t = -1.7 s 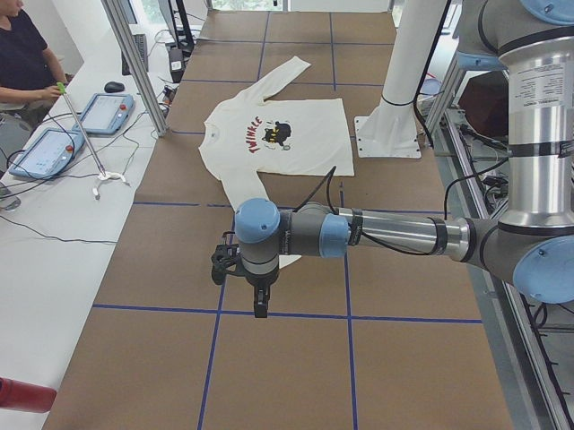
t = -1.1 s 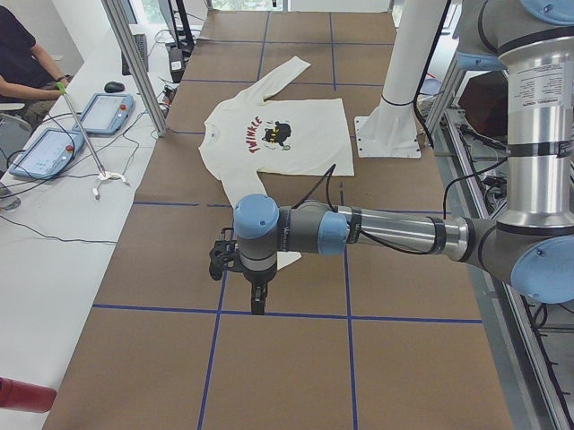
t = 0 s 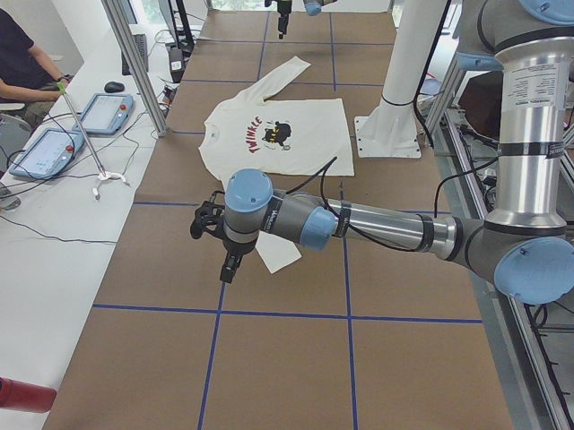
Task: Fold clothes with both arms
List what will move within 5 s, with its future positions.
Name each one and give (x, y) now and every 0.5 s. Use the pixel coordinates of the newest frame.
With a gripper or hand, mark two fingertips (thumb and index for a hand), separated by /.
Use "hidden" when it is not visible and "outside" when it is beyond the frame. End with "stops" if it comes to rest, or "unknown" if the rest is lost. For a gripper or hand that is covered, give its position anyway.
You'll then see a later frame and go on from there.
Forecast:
robot's right gripper: (281, 39)/(284, 35) (291, 56)/(292, 49) (301, 64)/(301, 56) (301, 65)/(301, 57) (301, 66)/(301, 58) (301, 65)/(301, 63) (299, 63)/(299, 62) (287, 65)/(287, 65) (261, 77)/(261, 77) (240, 87)/(241, 87) (236, 106)/(236, 106)

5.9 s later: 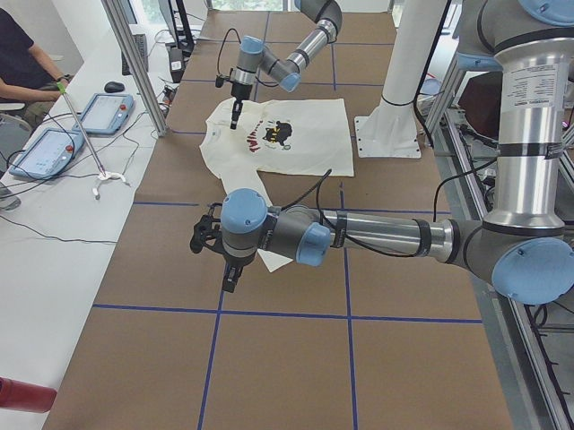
robot's left gripper: (232, 284)/(243, 253) (232, 284)/(243, 254) (230, 289)/(242, 259) (226, 287)/(238, 257) (225, 281)/(235, 251) (239, 272)/(242, 243) (268, 264)/(263, 238) (284, 261)/(275, 239) (288, 269)/(280, 247) (289, 272)/(280, 251) (287, 269)/(281, 255)
robot's right gripper: (233, 130)/(233, 130) (236, 136)/(236, 136) (237, 139)/(237, 139) (238, 145)/(239, 143) (239, 144)/(243, 139) (243, 121)/(249, 112) (250, 83)/(253, 73) (251, 61)/(253, 52) (252, 56)/(254, 47) stops

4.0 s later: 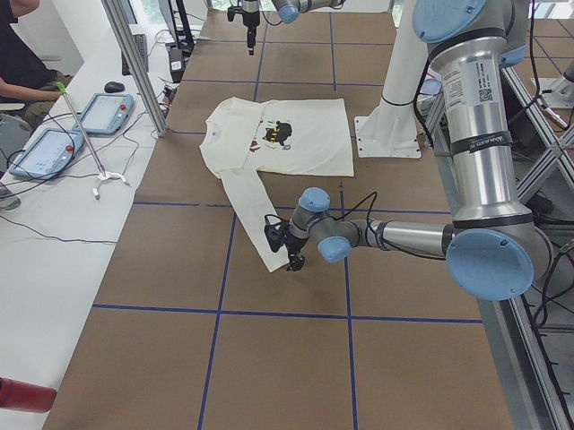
robot's left gripper: (288, 269)/(280, 247) (289, 272)/(280, 251) (287, 269)/(281, 255) (284, 263)/(283, 260) (283, 256)/(283, 256) (288, 250)/(287, 250) (297, 247)/(297, 247) (298, 219)/(297, 219) (276, 166)/(275, 165) (255, 127)/(254, 127) (232, 95)/(232, 94)
robot's right gripper: (252, 56)/(254, 47) (253, 55)/(254, 46) (253, 55)/(254, 46) (253, 55)/(254, 46) (253, 54)/(255, 46) (256, 54)/(257, 45) (256, 54)/(258, 45) (257, 53)/(259, 45) (262, 48)/(264, 40) (265, 41)/(266, 32) (267, 38)/(269, 29)

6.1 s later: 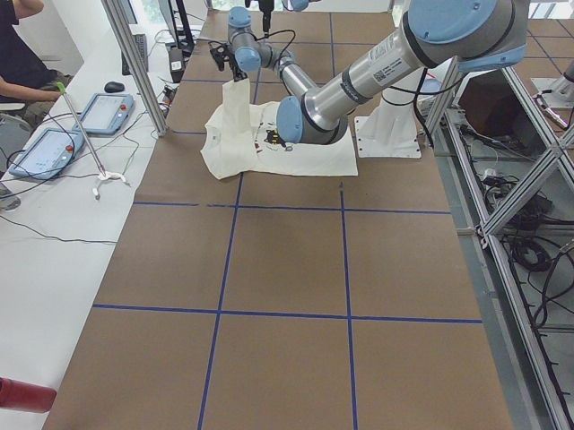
human hand on the right: outside outside (29, 37)/(25, 35) (43, 55)/(43, 55) (60, 78)/(65, 81) (63, 82)/(68, 85) stops
robot's left gripper: (239, 83)/(239, 82) (246, 90)/(242, 83) (250, 93)/(243, 76) (257, 111)/(254, 95) (270, 135)/(272, 118) (280, 142)/(283, 124) (284, 136)/(287, 118) stops
robot's right gripper: (267, 39)/(269, 30) (267, 39)/(269, 30) (267, 39)/(269, 30) (273, 45)/(275, 37) (289, 71)/(293, 62) (316, 95)/(320, 86) (335, 102)/(338, 92) (338, 105)/(341, 94) (338, 106)/(340, 96) stops

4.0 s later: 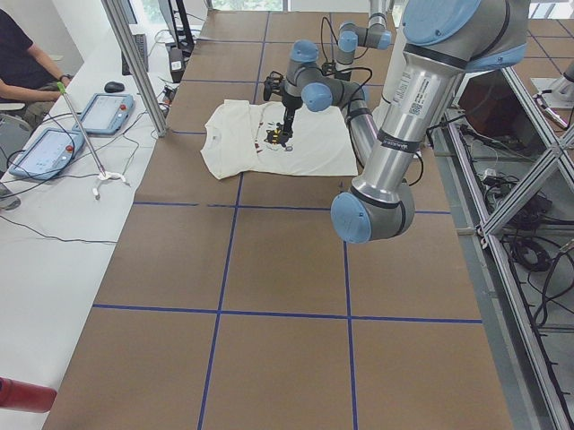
robot's left gripper: (284, 134)/(288, 117) (285, 134)/(288, 117) (285, 135)/(288, 118) (285, 135)/(288, 117) (301, 138)/(299, 120) (342, 148)/(334, 133) (357, 166)/(348, 153) (358, 176)/(349, 163) (358, 177)/(350, 166) (356, 176)/(351, 169) (354, 172)/(352, 169)

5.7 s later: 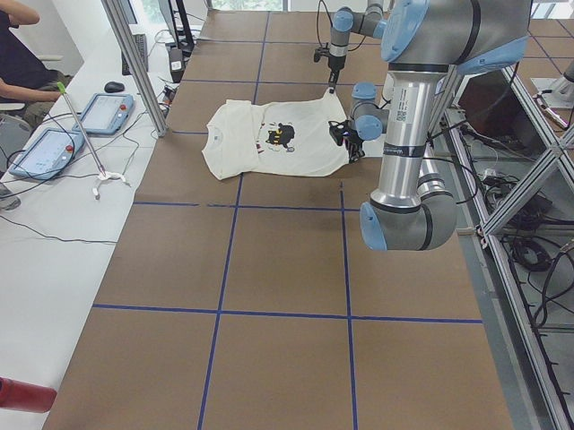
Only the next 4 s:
cream long-sleeve shirt: (278, 137) (286, 135) (293, 133) (292, 133) (288, 133) (278, 135) (271, 135) stops
human hand on the right: outside outside (4, 57)/(9, 63) (3, 73)/(6, 80) (2, 93)/(2, 102) (10, 94)/(12, 103) (14, 92)/(19, 101) stops
robot's left gripper: (351, 163)/(351, 162) (351, 157)/(351, 156) (364, 146)/(364, 145) (368, 141)/(367, 141) (351, 140)/(351, 139) (319, 140)/(319, 140) (290, 148)/(289, 147) (278, 151)/(278, 151) (257, 158)/(257, 158)
robot's right gripper: (332, 94)/(332, 93) (336, 85)/(336, 85) (349, 76)/(349, 76) (351, 75)/(351, 75) (330, 75)/(330, 75) (302, 77)/(302, 77) (282, 80)/(282, 80) (265, 82)/(266, 82) (258, 86)/(258, 85)

